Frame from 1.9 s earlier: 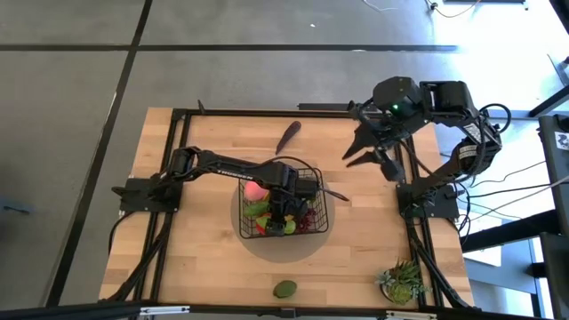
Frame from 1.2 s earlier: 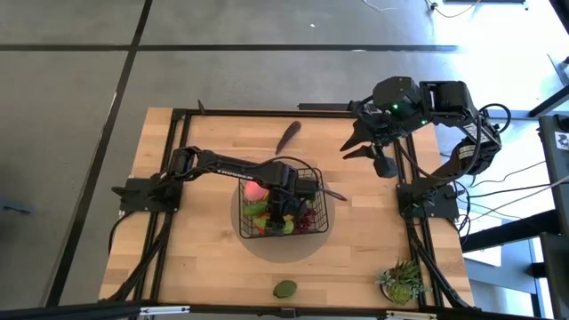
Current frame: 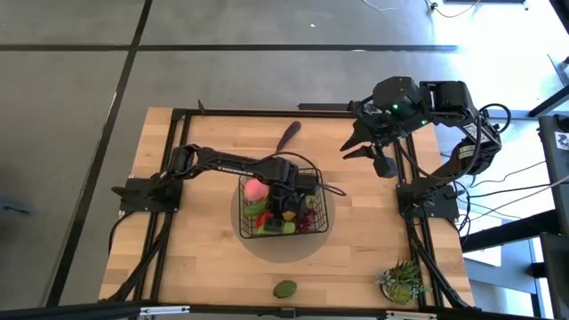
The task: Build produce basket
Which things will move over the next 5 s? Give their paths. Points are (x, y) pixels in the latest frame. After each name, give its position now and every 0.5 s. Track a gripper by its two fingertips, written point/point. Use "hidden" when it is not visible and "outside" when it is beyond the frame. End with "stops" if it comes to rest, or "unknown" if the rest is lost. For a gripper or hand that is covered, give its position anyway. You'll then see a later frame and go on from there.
purple eggplant: (288, 136) (288, 136) (288, 136) (288, 136) (288, 136) (288, 136) (288, 136) (288, 136) (293, 133) (299, 130) (310, 152)
robot's left gripper: (279, 221)/(277, 232) (279, 206)/(278, 219) (282, 184)/(287, 196) (280, 140)/(289, 148) (285, 134)/(293, 142) (282, 134)/(288, 143) (283, 136)/(287, 145) (285, 141)/(286, 145) (286, 139)/(287, 141) (290, 133)/(291, 135) (294, 145)/(294, 147)
robot's right gripper: (343, 158)/(341, 152) (342, 158)/(340, 152) (342, 157)/(339, 151) (332, 133)/(332, 126) (323, 115)/(324, 109) (319, 112)/(320, 107) (318, 111)/(319, 106) (318, 111)/(319, 106) (318, 112)/(320, 106) (334, 116)/(335, 110) (352, 141)/(352, 135)

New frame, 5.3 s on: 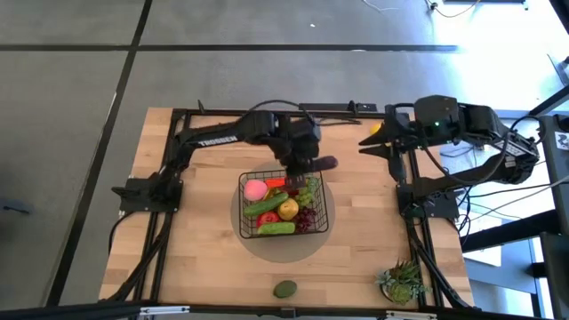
purple eggplant: (317, 165) (328, 169) (306, 166) (284, 168) (291, 177) (307, 188) (322, 198) (318, 196) stops
robot's left gripper: (302, 169)/(302, 172) (315, 176)/(316, 178) (292, 174)/(293, 177) (270, 173)/(270, 176) (289, 193)/(289, 195) (307, 198)/(307, 201) (316, 201)/(315, 204) (312, 199)/(312, 203) (311, 196)/(312, 202) stops
robot's right gripper: (359, 151)/(358, 145) (364, 155)/(363, 149) (364, 154)/(363, 148) (360, 149)/(359, 143) (347, 147)/(347, 141) (338, 144)/(338, 138) stops

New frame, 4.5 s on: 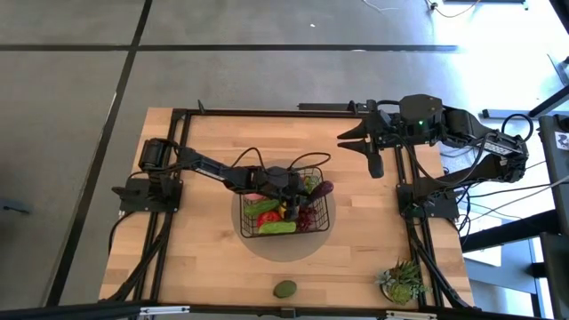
robot's left gripper: (311, 197)/(312, 201) (308, 195)/(308, 202) (302, 197)/(302, 203) (284, 192)/(283, 200) (277, 181)/(278, 188) (275, 167)/(277, 173) (269, 168)/(271, 174) stops
robot's right gripper: (337, 145)/(337, 139) (338, 145)/(338, 139) (340, 150)/(339, 144) (343, 157)/(343, 151) (374, 137)/(377, 134) (379, 128)/(383, 125) (380, 123)/(384, 121) (384, 122)/(387, 120) (381, 122)/(382, 122) (382, 124)/(382, 124) (381, 129)/(381, 129)

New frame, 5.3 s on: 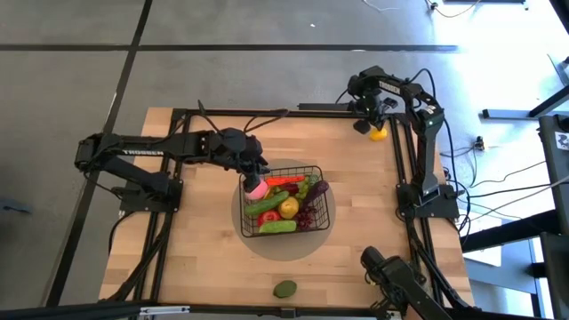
yellow lemon: (378, 133) (378, 133) (375, 136) (372, 138) (371, 140) (369, 143) (370, 145) (373, 145) stops
robot's left gripper: (269, 165)/(271, 171) (269, 162)/(271, 168) (269, 162)/(271, 168) (269, 162)/(271, 168) (269, 162)/(271, 168) (269, 162)/(271, 168) (269, 163)/(271, 169) (269, 162)/(271, 169) (269, 151)/(271, 158) (265, 141)/(265, 149) (264, 138)/(264, 145)
robot's right gripper: (380, 131)/(380, 131) (379, 129)/(379, 129) (378, 132)/(378, 132) (373, 137)/(373, 137) (373, 135)/(373, 135) (365, 138)/(365, 138) (363, 133)/(363, 133) (371, 127)/(371, 127) (381, 136)/(381, 136) (378, 152)/(383, 151) (373, 150)/(380, 150)

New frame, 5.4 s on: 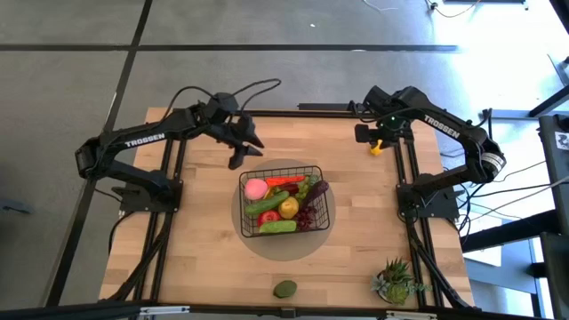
yellow lemon: (376, 146) (376, 146) (376, 146) (376, 146) (376, 146) (376, 146) (376, 146) (376, 146) (374, 146) (369, 142) (349, 134)
robot's right gripper: (372, 148)/(379, 149) (365, 142)/(372, 143) (363, 141)/(370, 142) (366, 139)/(373, 141) (363, 138)/(381, 140) (359, 134)/(377, 135) (365, 142)/(383, 145) (368, 142)/(385, 147) (367, 149)/(379, 152) (367, 150)/(375, 151) (351, 144)/(359, 141)

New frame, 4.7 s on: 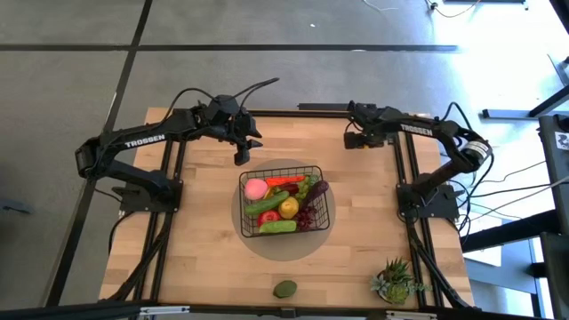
yellow lemon: (365, 140) (338, 130) (317, 153) (286, 180) (284, 191) (284, 191) (285, 184) (287, 184) (290, 187) (293, 190) (295, 192)
robot's left gripper: (263, 137)/(263, 144) (263, 137)/(263, 144) (266, 147)/(265, 154) (263, 156)/(260, 163) (257, 155)/(255, 163) (253, 161)/(250, 168) (253, 161)/(250, 168) (253, 164)/(250, 171) (252, 169)/(249, 177) (246, 177)/(243, 184) (243, 185)/(239, 192)
robot's right gripper: (362, 146)/(370, 146) (339, 143)/(346, 139) (317, 160)/(321, 153) (287, 189)/(291, 181) (285, 199)/(288, 192) (285, 203)/(290, 194) (286, 196)/(291, 189) (285, 196)/(292, 187) (286, 199)/(292, 190) (292, 185)/(299, 174) (309, 183)/(312, 167)

